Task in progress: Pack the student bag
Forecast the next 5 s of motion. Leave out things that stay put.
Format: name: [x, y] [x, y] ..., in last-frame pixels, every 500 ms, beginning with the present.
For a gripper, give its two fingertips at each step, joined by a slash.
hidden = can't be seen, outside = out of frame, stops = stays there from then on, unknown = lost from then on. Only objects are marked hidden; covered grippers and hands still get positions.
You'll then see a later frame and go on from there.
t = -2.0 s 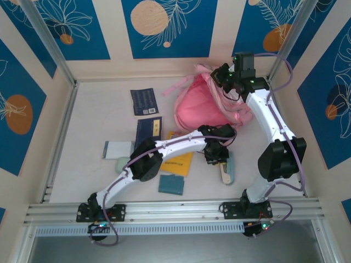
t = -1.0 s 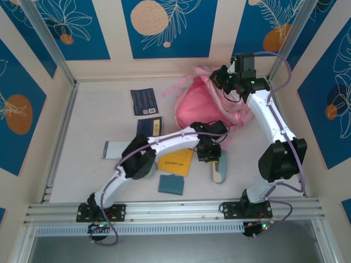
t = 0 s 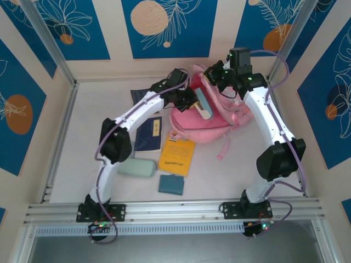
pink backpack: [211, 106] [207, 107] [211, 107] [214, 107] [209, 111] [207, 114] [208, 116] [209, 118] stops
robot's left gripper: [195, 104]/[196, 103] [207, 104]/[209, 102] [208, 119]/[220, 108] [191, 121]/[206, 112] [151, 137]/[166, 125] [123, 164]/[138, 148] [123, 166]/[138, 150] [122, 166]/[138, 152] [121, 179]/[134, 162] [127, 174]/[138, 157] [129, 173]/[138, 159]
robot's right gripper: [204, 74]/[204, 74] [201, 74]/[201, 74] [206, 70]/[206, 70] [217, 71]/[217, 71] [199, 87]/[199, 87] [191, 97]/[191, 97] [183, 106]/[183, 106] [175, 133]/[175, 133] [175, 125]/[175, 125] [180, 128]/[180, 128] [187, 124]/[188, 124]

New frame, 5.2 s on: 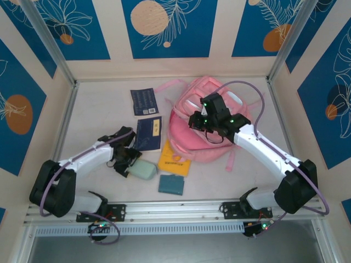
mint green glasses case: [138, 167] [159, 152] [180, 136] [195, 126] [203, 126] [210, 126] hidden hidden hidden hidden hidden
teal wallet: [171, 185] [171, 185] [171, 185] [171, 185] [171, 185] [171, 185] [171, 185] [171, 185] [170, 184] [163, 181] [157, 179]
robot's left gripper: [129, 172]/[138, 160] [133, 151]/[142, 139] [166, 130]/[177, 120] [192, 124]/[202, 116] [195, 124]/[211, 114] [174, 131]/[192, 124] [143, 138]/[162, 135] [134, 155]/[153, 152] [131, 167]/[148, 164] [129, 171]/[146, 168] [124, 172]/[142, 167]
robot's right gripper: [191, 121]/[191, 121] [199, 111]/[199, 111] [198, 105]/[198, 105] [201, 95]/[201, 95] [208, 88]/[208, 88] [206, 93]/[207, 93] [182, 116]/[184, 117] [174, 135]/[180, 133] [186, 183]/[186, 183] [190, 193]/[190, 193] [171, 192]/[171, 192]

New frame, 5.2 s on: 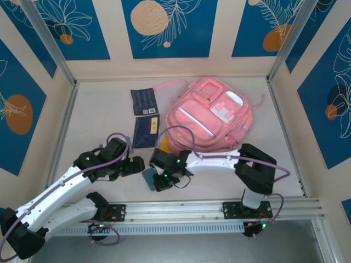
teal wallet: [154, 178] [151, 177] [149, 176] [148, 176] [146, 176] [148, 174] [148, 175] [142, 165] [137, 153] [134, 142] [132, 140]
robot's left gripper: [123, 172]/[141, 167] [120, 178]/[138, 172] [126, 177]/[140, 172] [132, 178]/[144, 174] [137, 177]/[146, 173] [146, 174]/[149, 172] [145, 176]/[149, 174] [147, 173]/[148, 172] [137, 154]/[139, 153] [133, 143]/[135, 142] [132, 141]/[134, 140]
robot's right gripper: [158, 188]/[158, 188] [156, 182]/[156, 182] [160, 175]/[160, 175] [157, 175]/[158, 175] [156, 175]/[156, 175] [156, 175]/[156, 175] [158, 175]/[158, 175] [159, 174]/[159, 174] [163, 135]/[173, 131] [172, 140]/[181, 131] [175, 135]/[177, 133]

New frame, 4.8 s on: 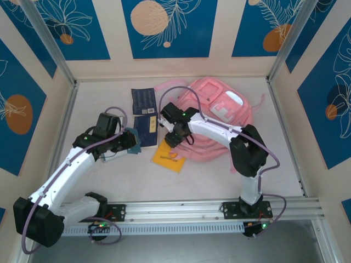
mint green glasses case: hidden hidden hidden hidden hidden hidden [211, 126] [212, 125] [207, 126] [203, 127] [203, 128]
teal wallet: [132, 141] [134, 140] [137, 139] [138, 140] [143, 136] [154, 124] [166, 113] [184, 104] hidden hidden hidden
robot's left gripper: [132, 141]/[134, 141] [133, 141]/[135, 140] [137, 140]/[139, 139] [138, 141]/[140, 140] [138, 142]/[140, 141] [139, 142]/[141, 141] [156, 119]/[158, 118] [188, 105]/[191, 104] [201, 99]/[203, 97] [204, 105]/[215, 98] [189, 110]/[202, 105]
robot's right gripper: [172, 142]/[179, 136] [176, 132]/[177, 132] [180, 128]/[180, 127] [177, 132]/[177, 132] [175, 133]/[176, 133] [185, 118]/[185, 118] [205, 95]/[205, 95] [215, 83]/[215, 83] [214, 79]/[214, 80] [209, 80]/[209, 80] [215, 80]/[215, 80]

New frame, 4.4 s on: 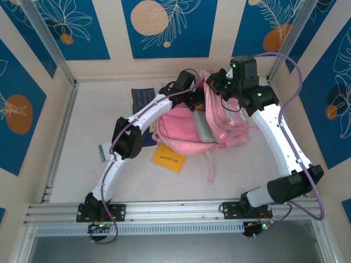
white and grey calculator: [116, 148] [116, 148] [116, 148] [116, 148] [116, 148] [116, 148] [116, 149] [118, 148] [122, 146] [122, 145] [126, 140]
robot's left gripper: [204, 106]/[214, 98] [194, 108]/[206, 103] [167, 120]/[179, 116] [116, 130]/[128, 120] [92, 155]/[102, 143] [97, 156]/[105, 145] [101, 156]/[109, 145] [105, 156]/[112, 143] [113, 149]/[118, 137] [117, 147]/[118, 144] [116, 143]/[117, 141]
robot's right gripper: [208, 80]/[208, 80] [215, 80]/[215, 80] [208, 85]/[208, 85] [199, 92]/[205, 93] [160, 114]/[170, 110] [129, 135]/[135, 133] [126, 143]/[132, 142] [128, 143]/[132, 143] [130, 141]/[133, 141] [130, 141]/[133, 141] [132, 133]/[143, 130]

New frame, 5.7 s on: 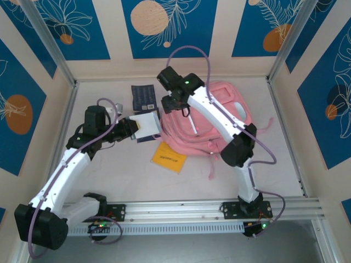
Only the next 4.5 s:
white and grey calculator: [145, 125] [156, 125] [165, 125] [170, 126] [175, 125] [172, 127] [153, 128] [137, 129] stops
robot's left gripper: [138, 127]/[140, 126] [149, 125]/[150, 125] [159, 126]/[159, 126] [161, 128]/[164, 126] [164, 127]/[166, 125] [165, 129]/[166, 129] [139, 127]/[140, 126] [132, 132]/[134, 132] stops
robot's right gripper: [170, 107]/[184, 102] [176, 118]/[187, 120] [179, 121]/[181, 125] [186, 124]/[186, 124] [188, 124]/[188, 124] [186, 124]/[187, 126] [183, 120]/[193, 121] [182, 117]/[189, 118] [182, 120]/[182, 120] [193, 106]/[193, 106]

